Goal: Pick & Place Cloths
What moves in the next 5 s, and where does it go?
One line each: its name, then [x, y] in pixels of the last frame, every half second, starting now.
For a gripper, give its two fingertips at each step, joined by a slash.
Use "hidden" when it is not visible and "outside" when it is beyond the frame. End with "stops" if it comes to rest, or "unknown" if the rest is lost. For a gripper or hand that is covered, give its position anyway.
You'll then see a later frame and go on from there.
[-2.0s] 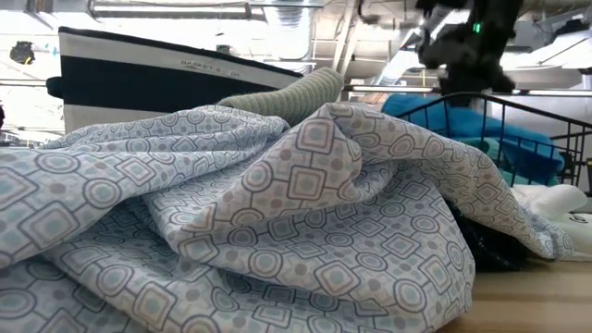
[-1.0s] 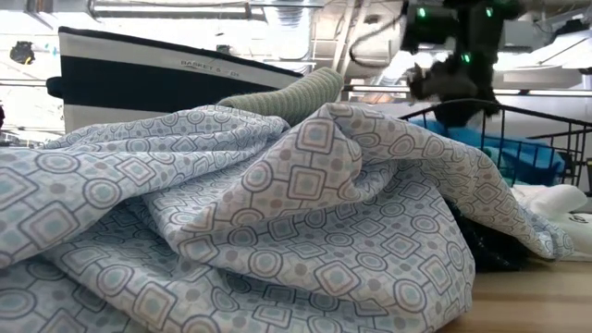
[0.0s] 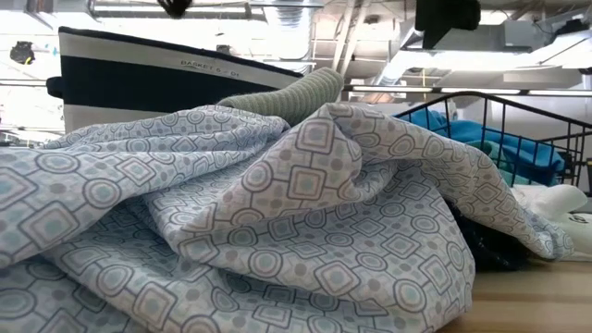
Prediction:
green ribbed cloth: [285, 107] [285, 107] [285, 107] [285, 107] [279, 114] [273, 60] [243, 14] [213, 14] [222, 18] [228, 14] [260, 4]
robot's left gripper: outside [258, 90]/[242, 74] [326, 47]/[317, 28] [348, 78]/[336, 60] [320, 110]/[319, 108] outside outside outside outside outside outside
robot's right gripper: [420, 33]/[425, 49] [436, 11]/[438, 32] outside/[454, 16] outside/[461, 10] outside/[465, 7] outside outside outside outside outside outside

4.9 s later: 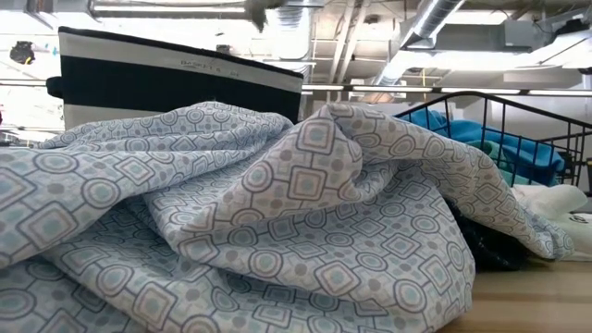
robot's left gripper: outside outside outside outside outside outside [197, 97]/[189, 82] [196, 145]/[189, 139] [178, 152]/[165, 147] [134, 182]/[120, 182] [125, 178]/[125, 178]

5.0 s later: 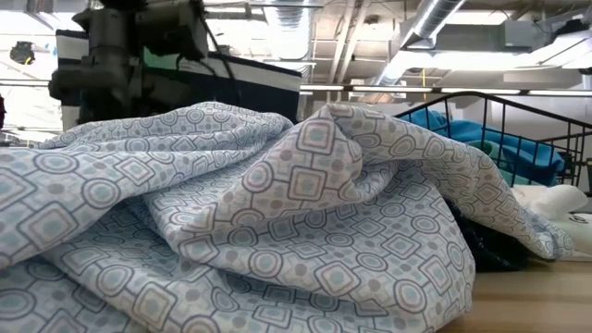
gray-blue sock: hidden hidden hidden hidden hidden [98, 140] [196, 86] [272, 60] [286, 30] [290, 18] [290, 17]
robot's left gripper: [125, 178]/[125, 178] [191, 108]/[191, 108] [189, 126]/[181, 122] [164, 169]/[137, 171] [113, 200]/[108, 203] [147, 176]/[147, 176] [237, 75]/[237, 75] outside outside outside outside

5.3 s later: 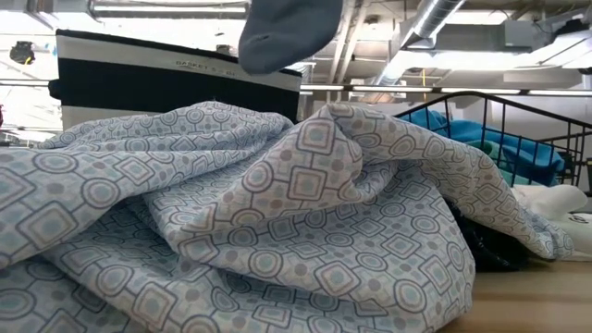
gray-blue sock: [290, 17] [306, 20] [263, 15] [261, 11] [296, 11] hidden [323, 8] [448, 5] [562, 7] hidden hidden

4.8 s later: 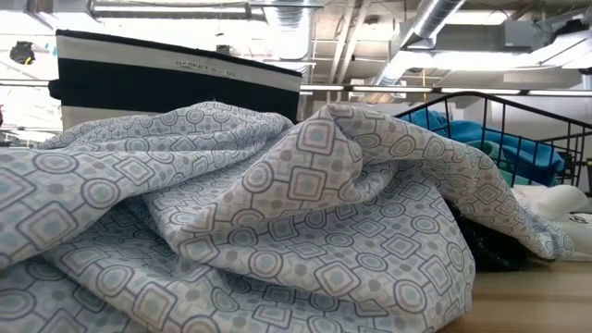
robot's left gripper: outside outside outside [269, 9]/outside [186, 134]/[197, 120] [107, 201]/[119, 201] [90, 212]/[93, 213] [128, 178]/[128, 178] [182, 65]/[182, 65] outside outside

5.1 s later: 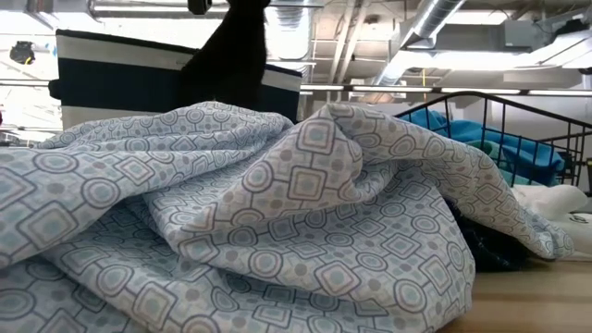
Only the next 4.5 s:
black sock: [228, 67] [232, 65] [216, 37] [245, 30] [289, 33] [340, 46] hidden hidden hidden hidden

